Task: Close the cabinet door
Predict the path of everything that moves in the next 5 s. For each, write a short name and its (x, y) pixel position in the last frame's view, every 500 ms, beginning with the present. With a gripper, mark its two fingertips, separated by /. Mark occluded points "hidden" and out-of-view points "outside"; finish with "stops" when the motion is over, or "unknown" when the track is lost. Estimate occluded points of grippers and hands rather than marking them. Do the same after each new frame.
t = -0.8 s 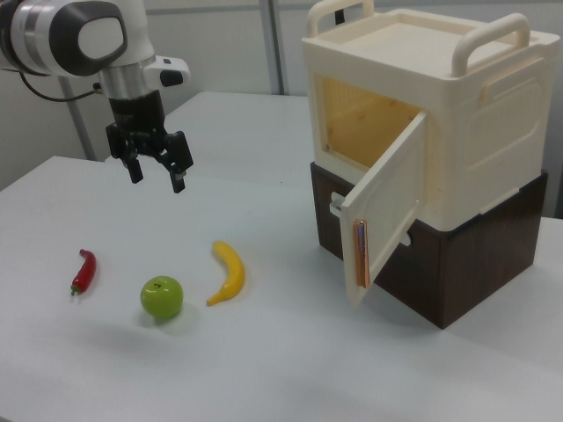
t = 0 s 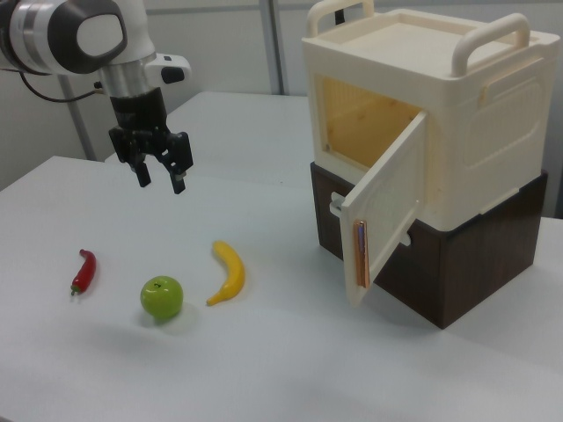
cream cabinet door with copper handle: (384, 207) (384, 207) (384, 207) (384, 207) (384, 207) (384, 207) (384, 205) (380, 181) (375, 158) (371, 135) (371, 135)
gripper: (180, 191)/(148, 185) (171, 190)/(169, 189) (205, 174)/(204, 174) (288, 129)/(288, 129) (366, 113)/(366, 113) (403, 144)/(403, 144) (415, 166)/(415, 166) (398, 153)/(397, 153) (389, 131)/(389, 131) (394, 128)/(394, 127) (316, 144)/(316, 144)

